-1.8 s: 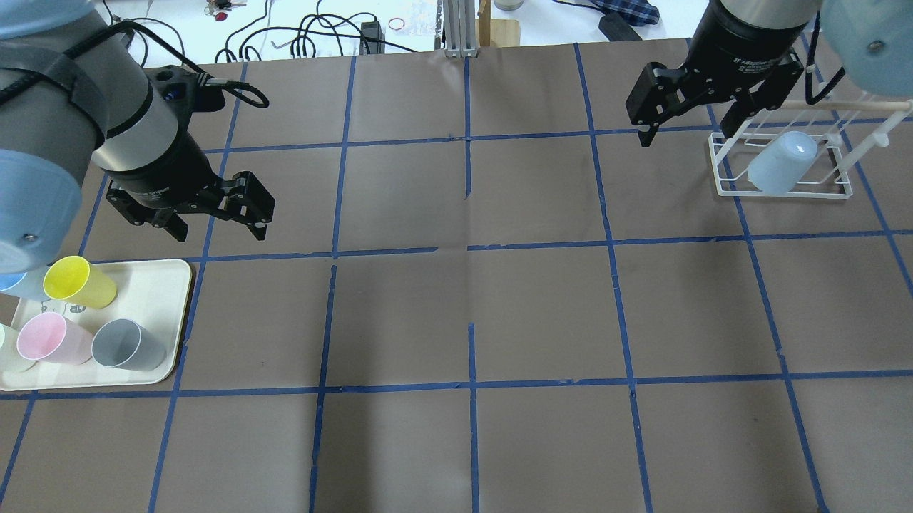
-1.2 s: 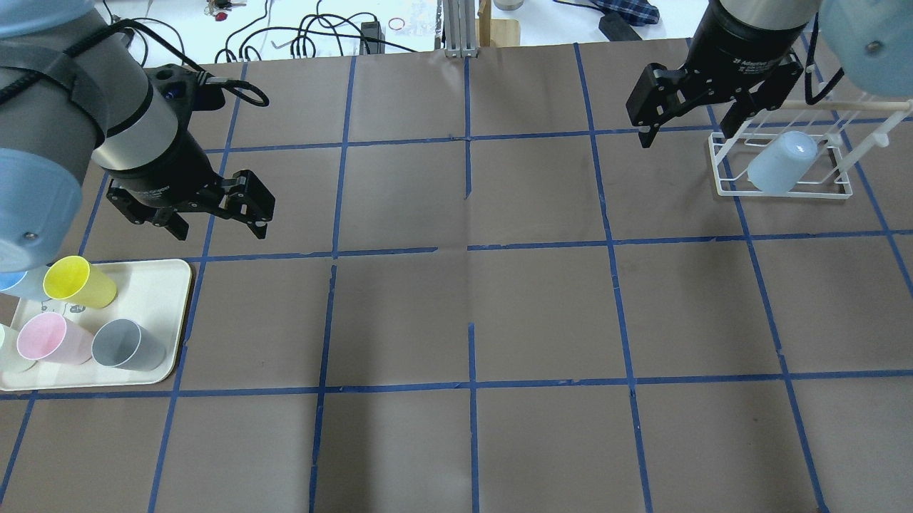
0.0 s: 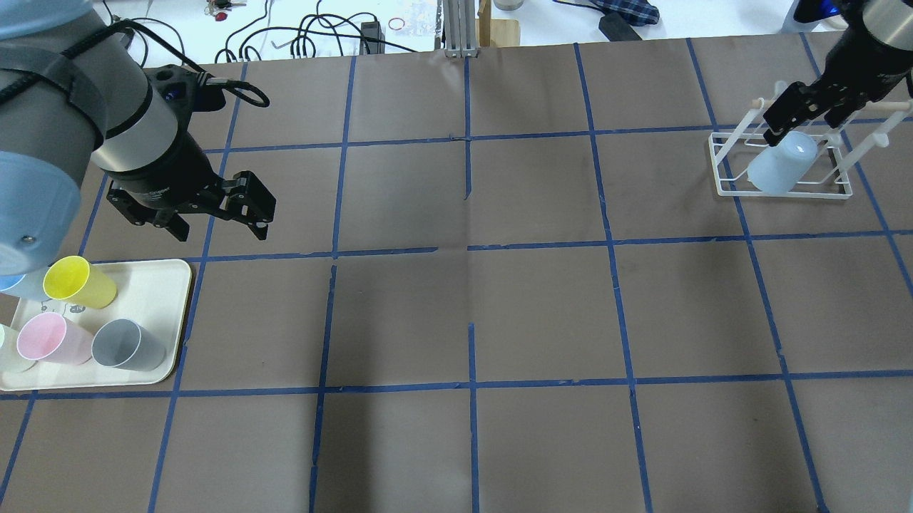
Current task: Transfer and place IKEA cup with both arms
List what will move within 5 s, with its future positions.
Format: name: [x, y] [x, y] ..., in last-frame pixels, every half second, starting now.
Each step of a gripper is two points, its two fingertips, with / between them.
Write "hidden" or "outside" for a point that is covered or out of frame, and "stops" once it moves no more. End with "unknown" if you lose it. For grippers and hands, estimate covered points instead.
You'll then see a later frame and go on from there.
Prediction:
light blue cup: [782, 162] [782, 162] [782, 162] [782, 162] [782, 162] [788, 158] [798, 152] [813, 147] [742, 161] [672, 174] [619, 165]
robot's left gripper: [190, 234]/[261, 232] [185, 232]/[257, 230] [183, 222]/[255, 219] [185, 224]/[258, 221] [185, 225]/[257, 222] [184, 225]/[256, 223] [187, 224]/[258, 222] [187, 224]/[258, 221] [207, 215]/[275, 208] [275, 198]/[326, 170] [336, 182]/[355, 122]
robot's right gripper: [770, 140]/[826, 124] [772, 149]/[823, 133] [766, 153]/[815, 138] [759, 158]/[807, 144] [756, 160]/[803, 146] [765, 159]/[799, 148] [778, 146]/[813, 134] [797, 140]/[836, 127] [725, 168]/[755, 168] [655, 159]/[672, 186] [619, 129]/[624, 174]

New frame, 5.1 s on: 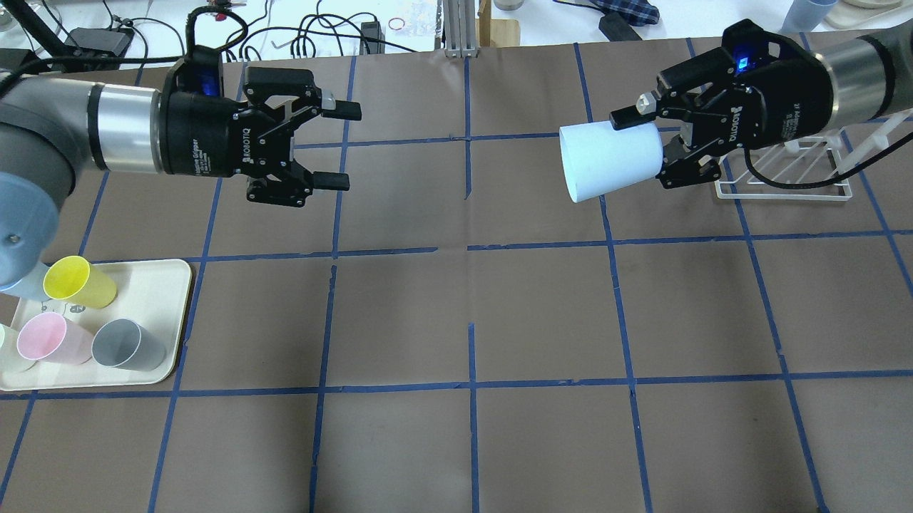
light blue cup: [611, 160] [535, 148] [492, 138] [466, 150] [441, 170] [429, 181] [428, 178] [420, 165] [389, 181] [306, 204] [180, 246]
robot's left gripper: [351, 179]/[362, 115] [394, 173]/[382, 98] [412, 170]/[395, 88] [418, 168]/[402, 85] [426, 167]/[412, 91] [433, 153]/[426, 109] [434, 151]/[428, 113] [424, 131]/[424, 128] [408, 147]/[408, 145] [322, 179]/[323, 177] [206, 237]/[207, 236]
robot's right gripper: [609, 124]/[613, 171] [536, 113]/[542, 163] [494, 101]/[500, 153] [463, 115]/[473, 167] [437, 135]/[450, 185] [429, 138]/[444, 194] [435, 122]/[455, 194] [493, 83]/[505, 159] [556, 107]/[569, 173] [589, 182]/[620, 218] [603, 221]/[656, 222]

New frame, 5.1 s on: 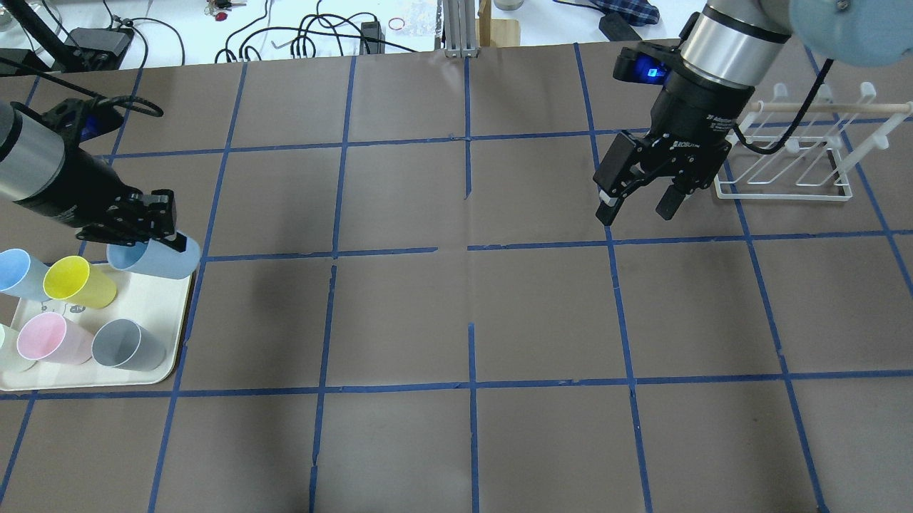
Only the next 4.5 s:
light blue cup: [154, 255] [101, 253] [108, 249] [125, 266] [136, 276] [144, 281] stops
robot's left gripper: [180, 245]/[181, 245] [124, 251]/[125, 251] [133, 250]/[135, 250] [149, 266]/[151, 266] [156, 276]/[157, 276] [147, 273]/[168, 275] [107, 238]/[162, 243] [123, 209]/[188, 207] [182, 241]/[255, 242] [190, 254]/[265, 256]
robot's right gripper: [605, 221]/[660, 216] [593, 181]/[659, 166] [598, 140]/[670, 129] [617, 129]/[693, 127] [619, 130]/[694, 128] stops

